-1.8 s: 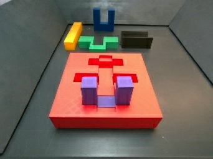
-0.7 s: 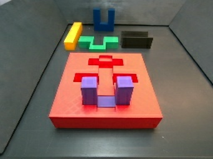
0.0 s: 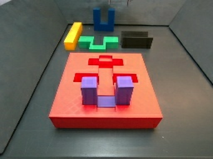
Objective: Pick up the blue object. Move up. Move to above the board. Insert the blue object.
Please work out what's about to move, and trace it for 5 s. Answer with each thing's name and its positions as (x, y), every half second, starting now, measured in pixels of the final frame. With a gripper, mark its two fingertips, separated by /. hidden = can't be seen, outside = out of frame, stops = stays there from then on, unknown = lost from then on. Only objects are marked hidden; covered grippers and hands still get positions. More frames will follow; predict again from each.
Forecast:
blue U-shaped block: (104, 20) (104, 20) (104, 20) (103, 20) (103, 20) (103, 20) (103, 19) (104, 19) (105, 19) (105, 16) (105, 9)
gripper: (127, 5)/(110, 3) (123, 11)/(106, 9) (122, 14)/(105, 12) (120, 17)/(103, 15) (119, 20)/(102, 17) (119, 19)/(103, 16) (119, 20)/(102, 17) (116, 19)/(108, 18) (116, 19)/(109, 18) (116, 19)/(109, 18) (116, 9)/(108, 8)

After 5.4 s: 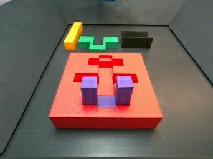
blue U-shaped block: (107, 0) hidden hidden hidden hidden hidden hidden (122, 3) (122, 18) (112, 30) (108, 40)
gripper: outside outside outside outside outside outside outside outside (146, 11)/(130, 13) (133, 28)/(118, 28) (129, 41)/(115, 41)

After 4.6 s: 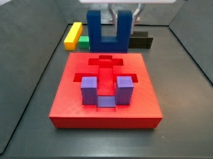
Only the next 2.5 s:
blue U-shaped block: (109, 33) (108, 42) (107, 47) (107, 48) (106, 55) (106, 59)
gripper: (131, 31)/(116, 31) (128, 42)/(114, 42) (127, 46)/(113, 46) (126, 47)/(113, 47) (124, 55)/(112, 55) (124, 59)/(112, 59)

